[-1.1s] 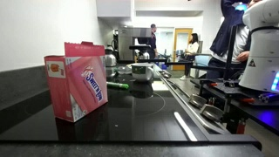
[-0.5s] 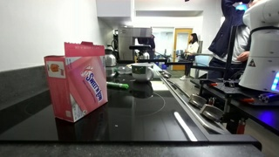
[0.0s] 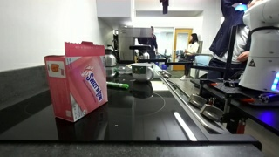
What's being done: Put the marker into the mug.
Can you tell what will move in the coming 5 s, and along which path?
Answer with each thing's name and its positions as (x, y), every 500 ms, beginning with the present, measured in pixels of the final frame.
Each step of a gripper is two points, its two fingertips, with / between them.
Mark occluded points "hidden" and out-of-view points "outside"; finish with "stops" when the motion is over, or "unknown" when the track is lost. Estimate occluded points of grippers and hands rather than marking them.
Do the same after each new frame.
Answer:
green marker: (114, 85) (114, 85) (114, 85) (114, 85) (114, 85) (114, 85) (114, 85) (111, 82) (108, 76) (110, 65) (118, 58)
gripper: (164, 14)/(162, 2) (146, 40)/(140, 35) (131, 61)/(123, 61) (123, 71)/(114, 73) (119, 79)/(111, 83) (115, 83)/(110, 86) (115, 85)/(111, 87) (111, 83)/(109, 84) (107, 75)/(103, 76) (111, 64)/(107, 65) (119, 59)/(116, 60)

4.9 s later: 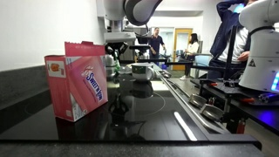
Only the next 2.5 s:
green marker: (116, 59) (126, 54) (138, 55) (143, 60) (143, 66) (143, 69)
gripper: (117, 59)/(114, 60) (126, 53)/(123, 54) (138, 52)/(135, 53) (144, 57)/(141, 58) (147, 64)/(142, 65) (149, 58)/(135, 62)

